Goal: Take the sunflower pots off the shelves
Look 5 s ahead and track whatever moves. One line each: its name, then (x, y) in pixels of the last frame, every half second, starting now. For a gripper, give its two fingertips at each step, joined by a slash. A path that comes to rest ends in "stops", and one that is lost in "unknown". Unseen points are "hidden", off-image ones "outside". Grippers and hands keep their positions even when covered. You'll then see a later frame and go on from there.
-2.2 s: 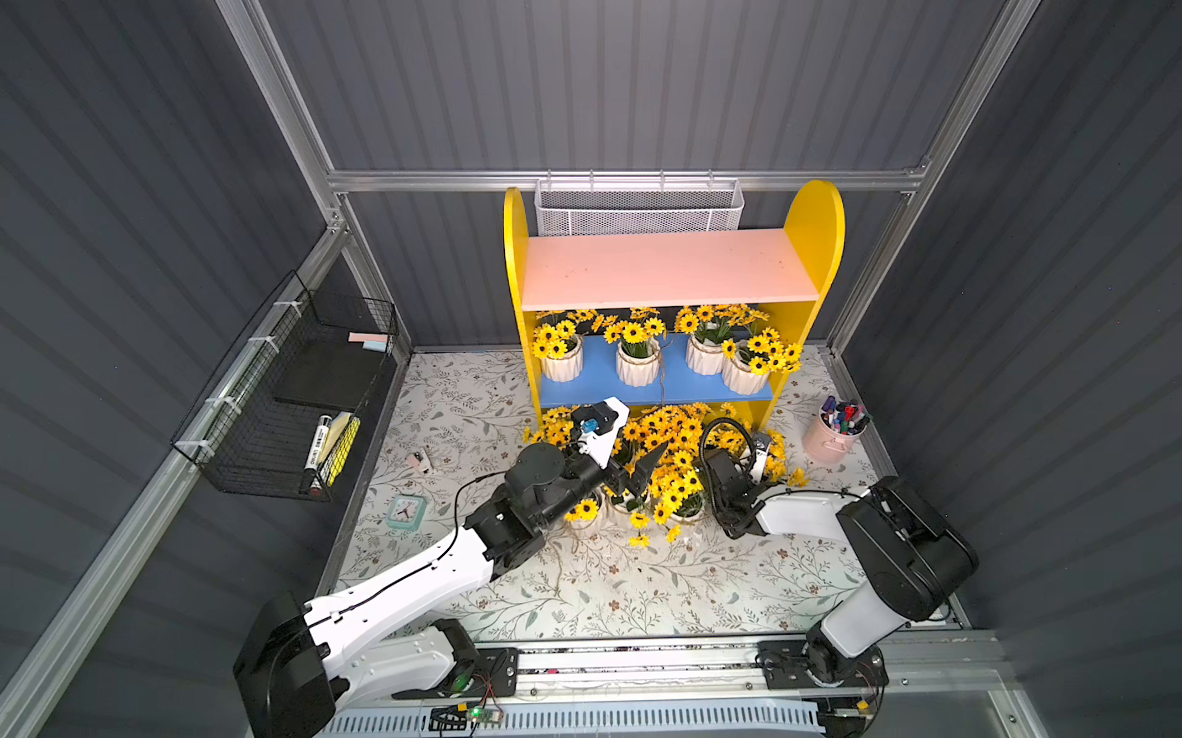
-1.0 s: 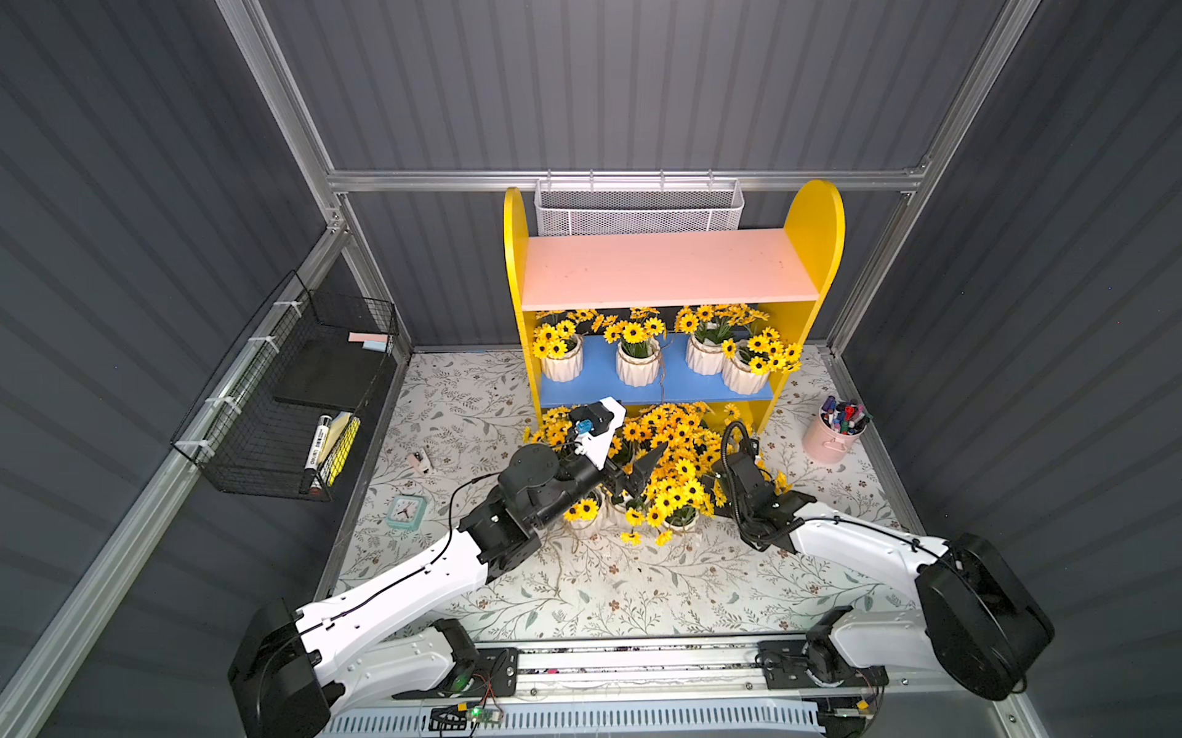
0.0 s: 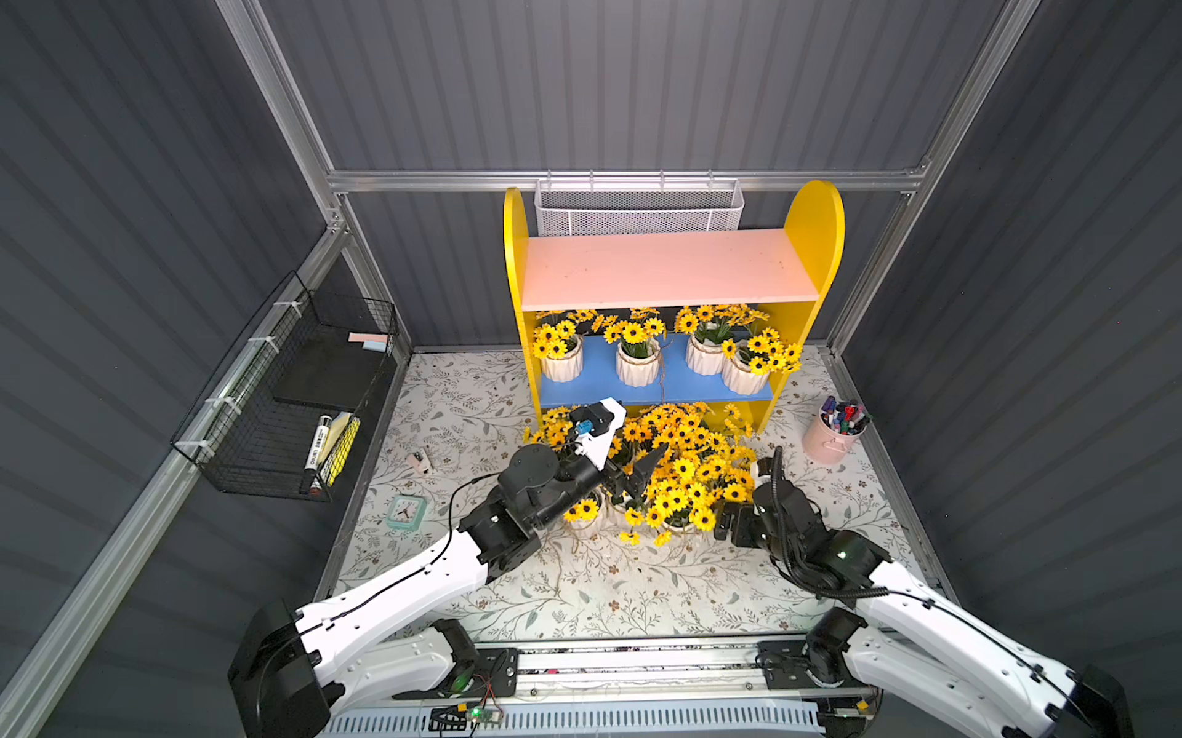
robot's left gripper: (623, 405)/(667, 445) (620, 404)/(665, 444) (618, 402)/(663, 443) (618, 402)/(663, 442) (594, 385)/(646, 407) (585, 370)/(633, 384) (602, 353)/(649, 369) (616, 359)/(659, 375) (619, 342)/(662, 355) (621, 335)/(663, 347) (622, 332)/(663, 345)
robot's right gripper: (710, 505)/(753, 509) (690, 548)/(729, 544) (672, 526)/(706, 517) (684, 532)/(718, 525) (755, 525)/(778, 532) (752, 509)/(771, 518) (733, 501)/(758, 510) (738, 484)/(780, 498) (751, 481)/(794, 497) stops

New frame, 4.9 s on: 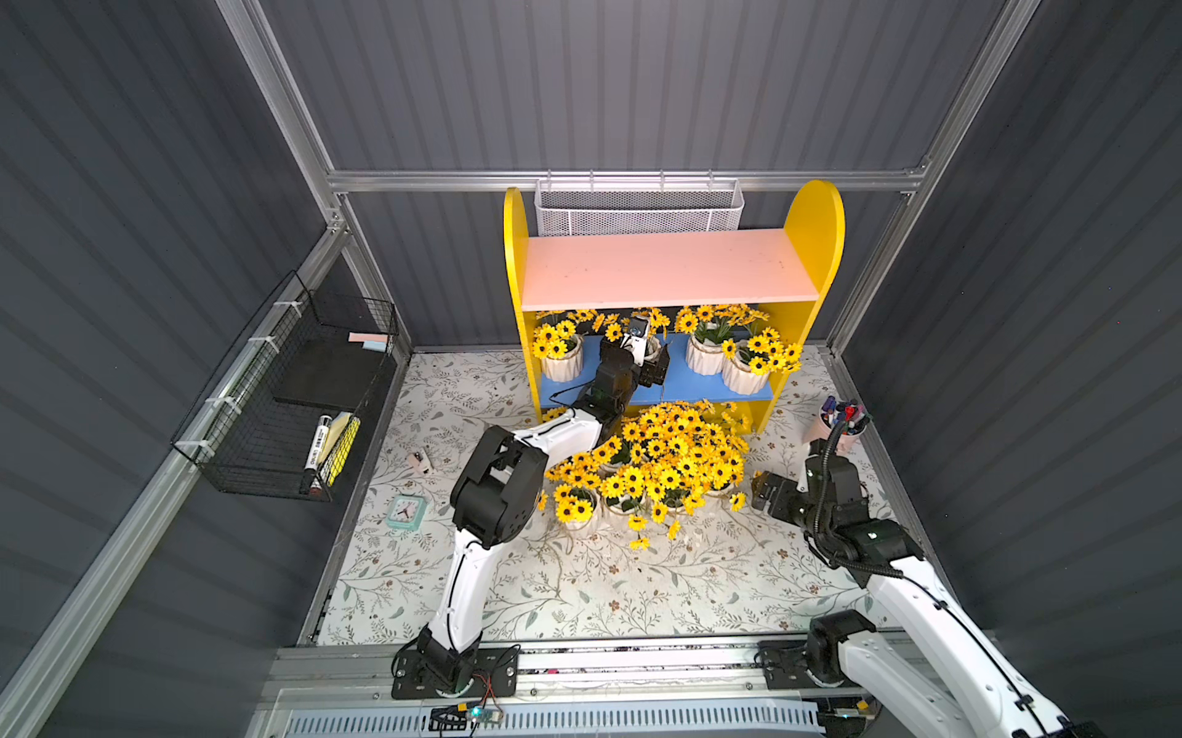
sunflower pot: (641, 341) (637, 339) (632, 347) (639, 354) (661, 437) (682, 471) (702, 502) (718, 521) stops
robot's left gripper: (622, 332)/(664, 345) (619, 330)/(658, 342) (617, 340)/(656, 356) (626, 342)/(668, 365) (656, 416)/(700, 454) (703, 523)/(740, 570) (707, 519)/(746, 556) (711, 506)/(752, 536) (711, 504)/(753, 532) (716, 496)/(761, 529) (706, 493)/(750, 533)
robot's right gripper: (754, 479)/(798, 494) (756, 477)/(800, 492) (758, 476)/(802, 491) (760, 464)/(804, 479) (768, 454)/(813, 471) (786, 451)/(828, 473) stops

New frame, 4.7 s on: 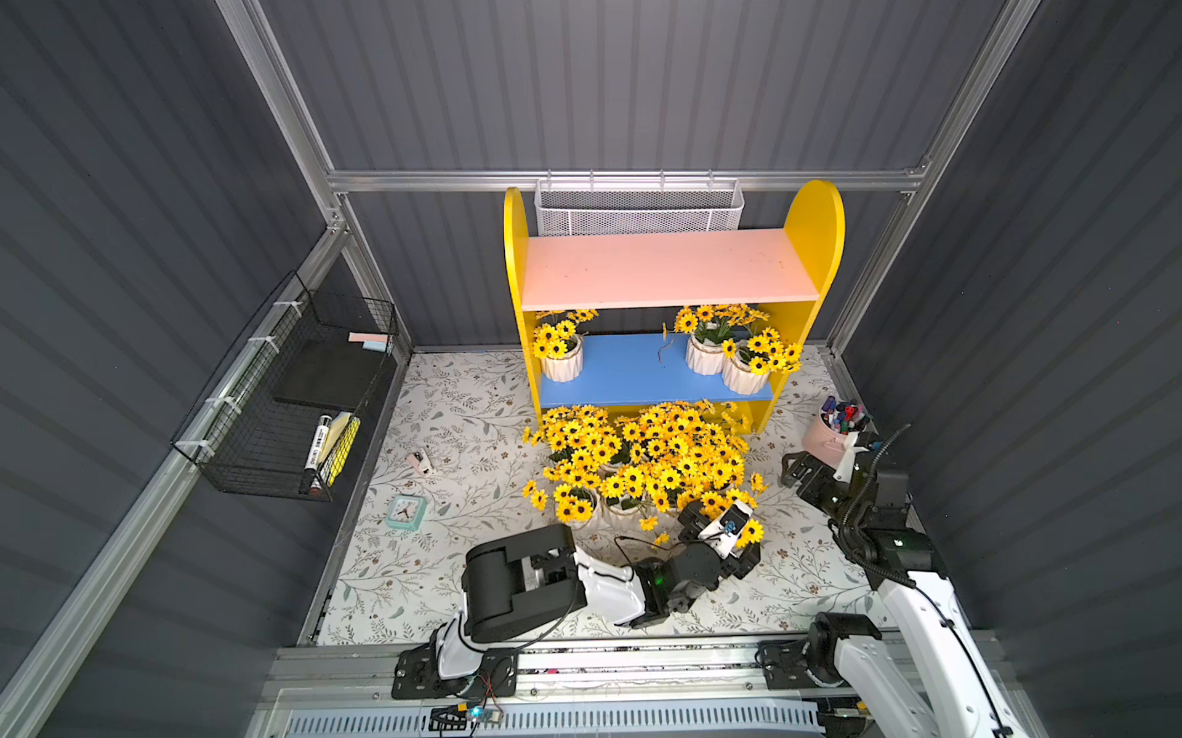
robot's left gripper: (715, 496)/(759, 531) (696, 470)/(745, 512) (625, 350)/(676, 379) (610, 340)/(657, 357) (666, 345)/(701, 372) (676, 332)/(707, 360) (688, 325)/(714, 356) (693, 328)/(716, 356) (693, 329)/(715, 355) (677, 333)/(702, 358) (659, 338)/(690, 368)

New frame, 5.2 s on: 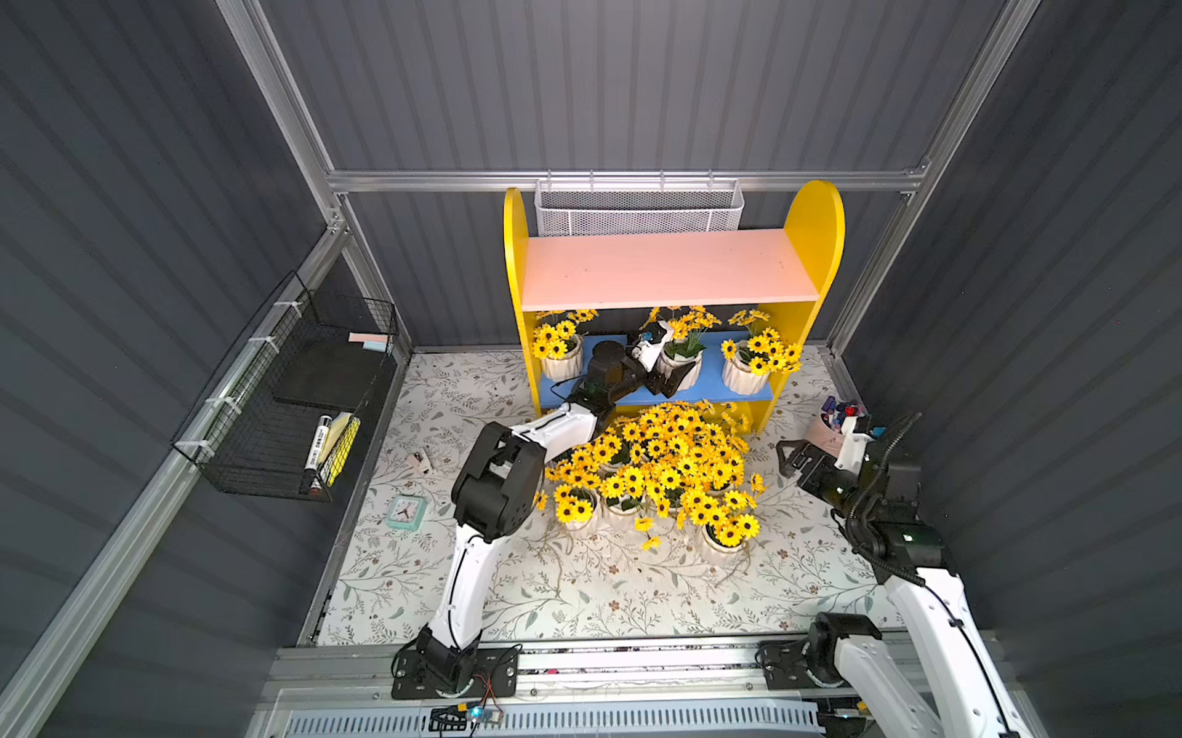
sunflower pot: (682, 354) (681, 353) (683, 351) (678, 352) (661, 358) (655, 419) (654, 515) (645, 576) (659, 572) (668, 553) (679, 546)
robot's left gripper: (662, 332)/(693, 362) (670, 330)/(700, 358) (676, 330)/(705, 357) (675, 334)/(703, 360) (659, 345)/(688, 373) (656, 382)/(691, 420) (649, 504)/(681, 552) (646, 556)/(676, 600) (657, 547)/(689, 588) (664, 525)/(699, 560) (673, 520)/(711, 557)

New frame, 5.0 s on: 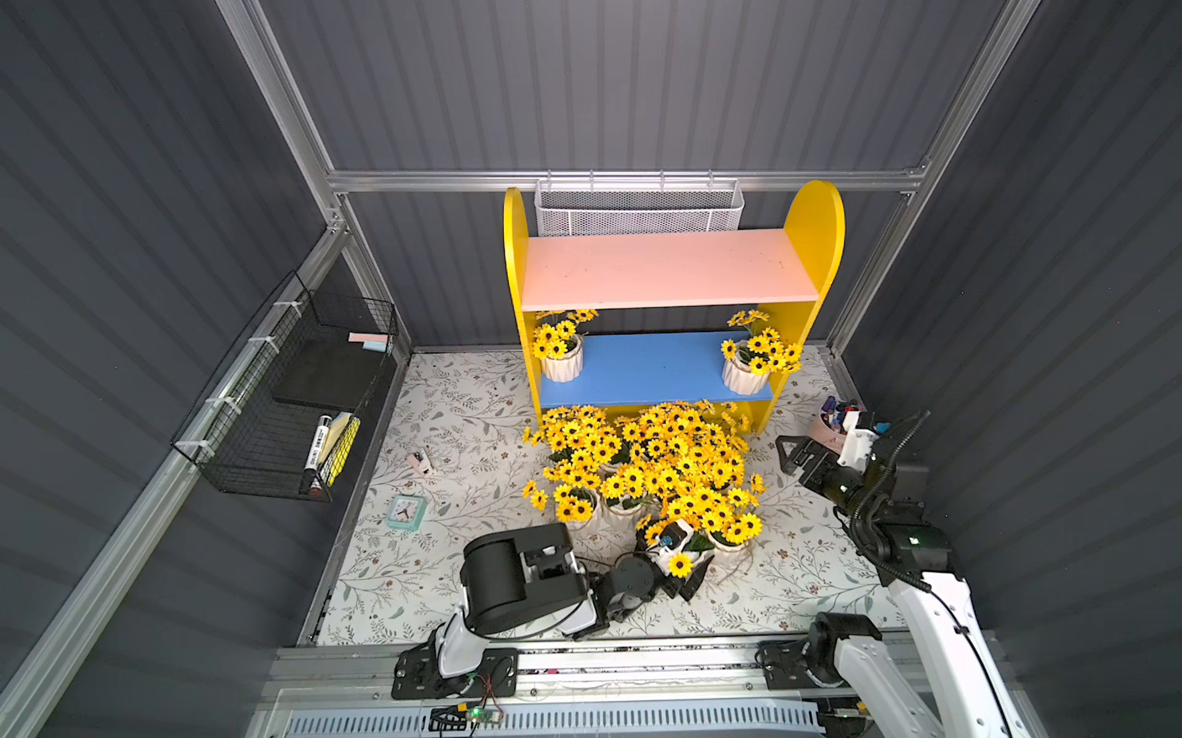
sunflower pot: (750, 362) (750, 362) (750, 362) (750, 362) (748, 358) (734, 352) (729, 352) (727, 351) (725, 350) (722, 348) (711, 361)
robot's left gripper: (674, 519)/(711, 556) (655, 502)/(698, 537) (621, 466)/(672, 500) (577, 371)/(627, 390) (582, 370)/(628, 390) (581, 371)/(627, 393) stops
robot's right gripper: (779, 437)/(816, 455) (778, 438)/(815, 456) (748, 404)/(791, 416) (735, 366)/(779, 378) (730, 363)/(773, 372) (710, 361)/(752, 366) (712, 372)/(755, 374) (704, 364)/(746, 358) (701, 346)/(741, 340) (701, 343)/(738, 337) (696, 356)/(732, 349)

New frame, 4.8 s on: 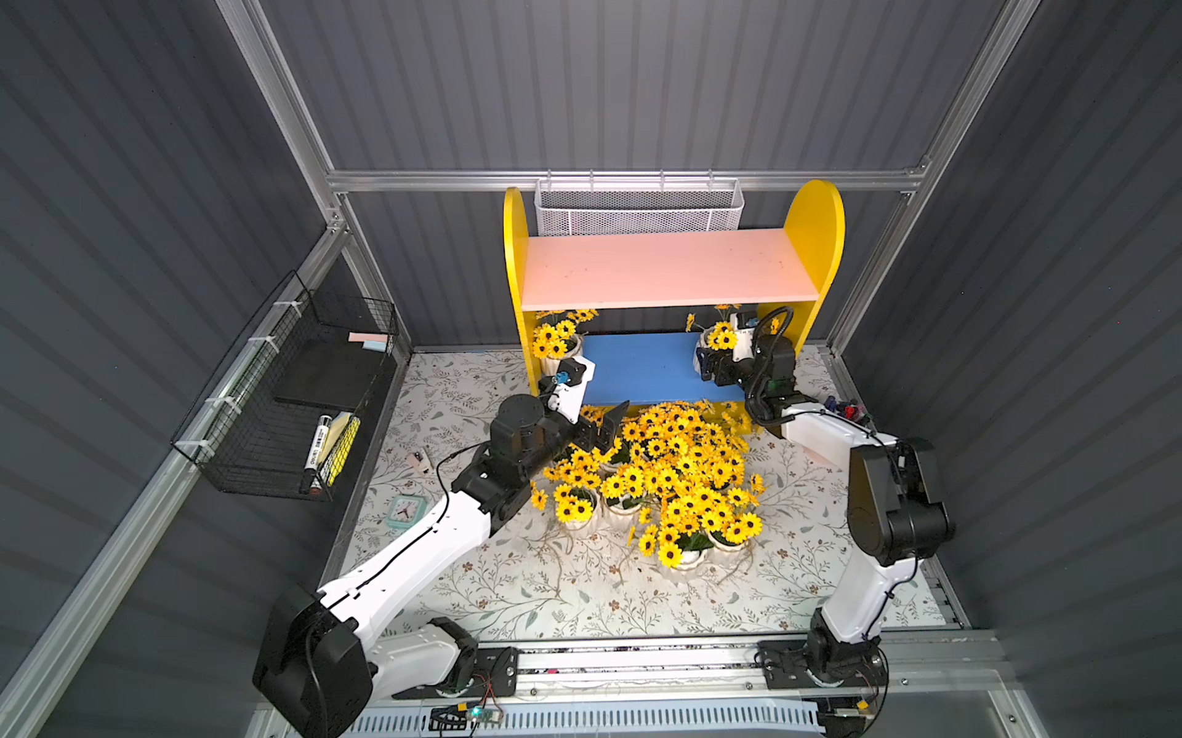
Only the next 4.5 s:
sunflower pot: (720, 347) (699, 378) (678, 410) (658, 441) (620, 498) (583, 555) stops
robot's left gripper: (582, 376)/(627, 403) (577, 376)/(622, 403) (566, 374)/(614, 397) (504, 368)/(562, 374) (482, 373)/(542, 374) (482, 373)/(542, 374) (484, 372)/(544, 374) (485, 372)/(545, 374) (488, 371)/(548, 375) (499, 371)/(558, 379)
robot's right gripper: (700, 347)/(736, 341) (684, 366)/(721, 357) (673, 373)/(713, 358) (632, 457)/(672, 423) (585, 569)/(616, 525) (563, 583)/(594, 544) (558, 577)/(592, 541) (563, 578)/(598, 540) (568, 585)/(599, 542) (594, 592)/(622, 543)

